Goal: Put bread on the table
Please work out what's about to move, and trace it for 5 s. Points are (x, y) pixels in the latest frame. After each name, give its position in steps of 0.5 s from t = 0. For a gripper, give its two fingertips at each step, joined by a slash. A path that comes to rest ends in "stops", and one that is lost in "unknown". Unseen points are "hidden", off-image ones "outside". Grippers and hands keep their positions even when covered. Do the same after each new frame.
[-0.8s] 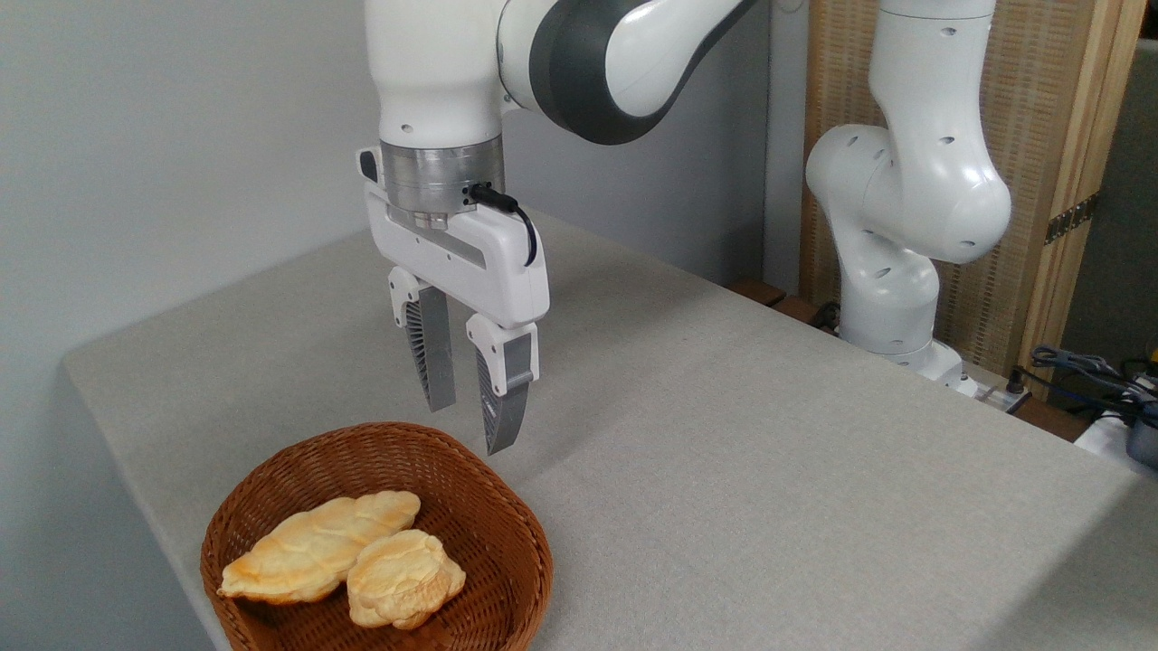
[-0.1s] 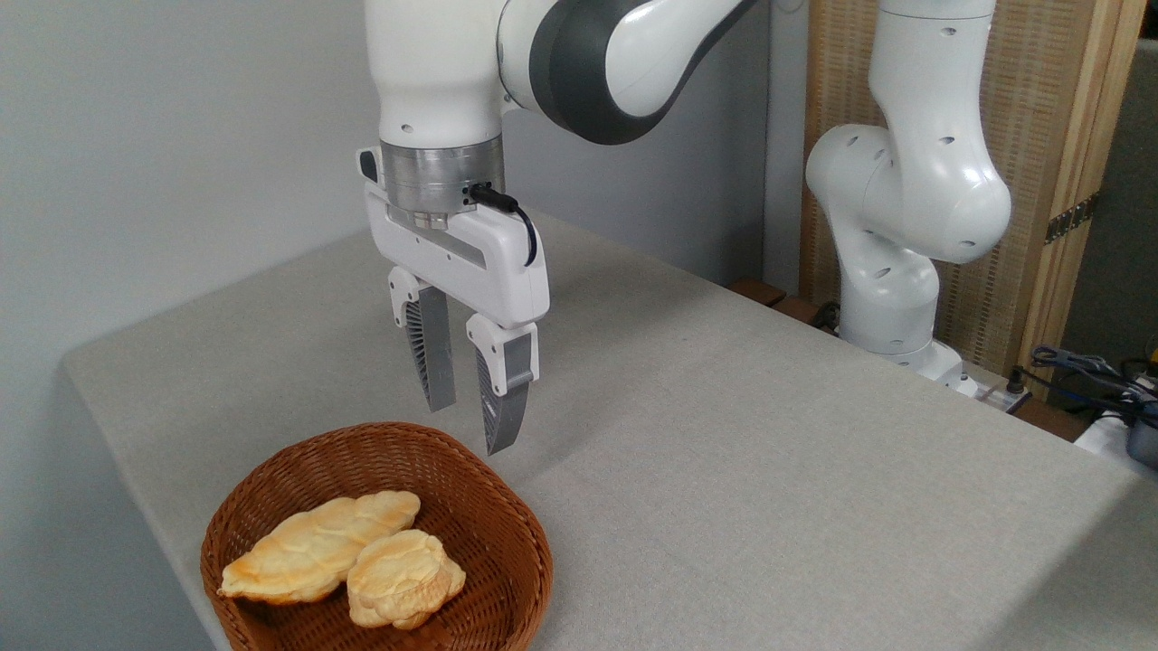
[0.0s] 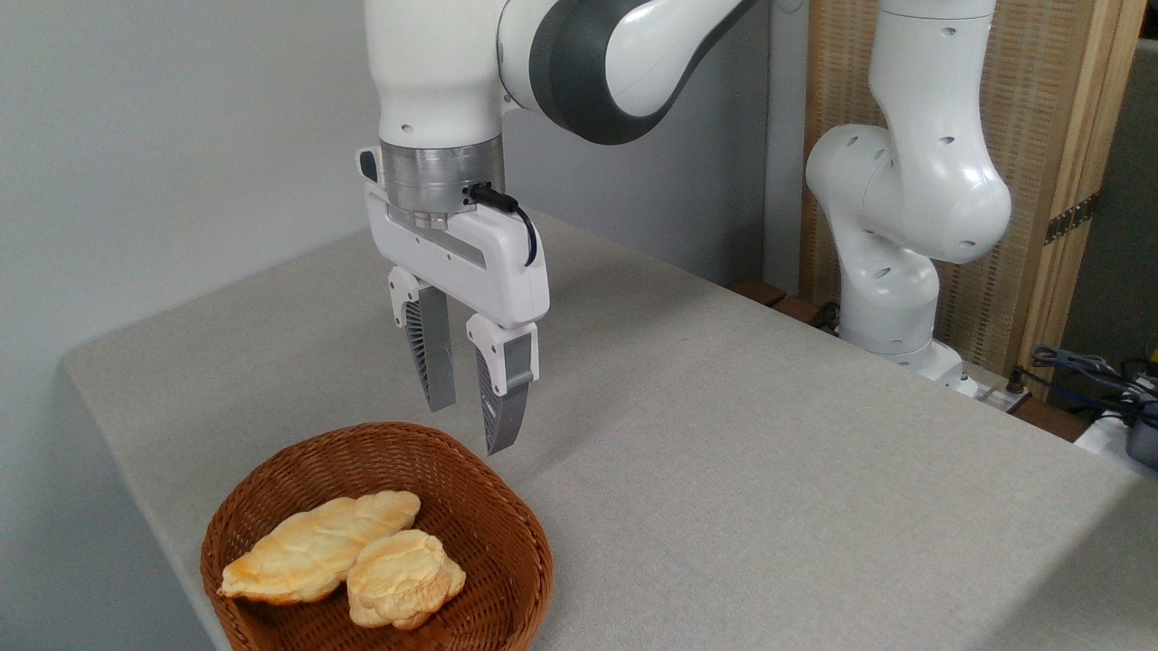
round bread roll: (403, 579) (403, 579) (403, 579) (403, 579) (403, 579) (406, 582) (407, 584) (407, 584) (417, 546) (457, 495) (559, 436)
robot gripper: (440, 409)/(494, 452) (440, 409)/(494, 452) (440, 409)/(494, 452) (411, 426)/(464, 472) (375, 498)/(428, 550) (372, 540)/(425, 593) (374, 559)/(427, 613) (382, 564)/(420, 606) (389, 524)/(427, 562) (428, 474)/(467, 508) (525, 422)/(571, 451)

